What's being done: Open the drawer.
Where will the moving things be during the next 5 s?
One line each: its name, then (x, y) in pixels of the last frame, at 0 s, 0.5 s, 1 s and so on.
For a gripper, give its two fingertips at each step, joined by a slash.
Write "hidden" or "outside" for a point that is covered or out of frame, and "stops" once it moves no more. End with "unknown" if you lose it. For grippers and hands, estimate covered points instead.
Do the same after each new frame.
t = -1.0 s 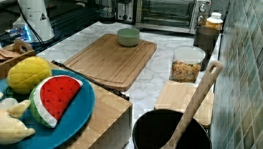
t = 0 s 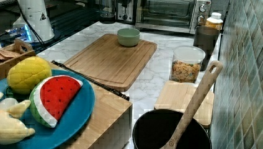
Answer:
black robot gripper: outside outside (101, 47)/(122, 44) (84, 63)/(109, 58) (82, 70)/(108, 64) (87, 72)/(111, 65) (87, 74)/(112, 68) (81, 78)/(107, 73) (76, 81)/(102, 79) (72, 84)/(98, 83) (73, 84)/(99, 82)

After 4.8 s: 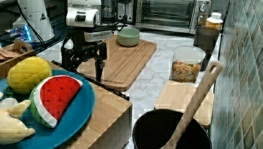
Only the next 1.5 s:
wooden drawer with black handle: (84, 88) (84, 88) (95, 82) (105, 75)
black robot gripper: (73, 84)/(99, 82) (73, 84)/(101, 81) (86, 76)/(112, 74) (99, 69)/(124, 68)

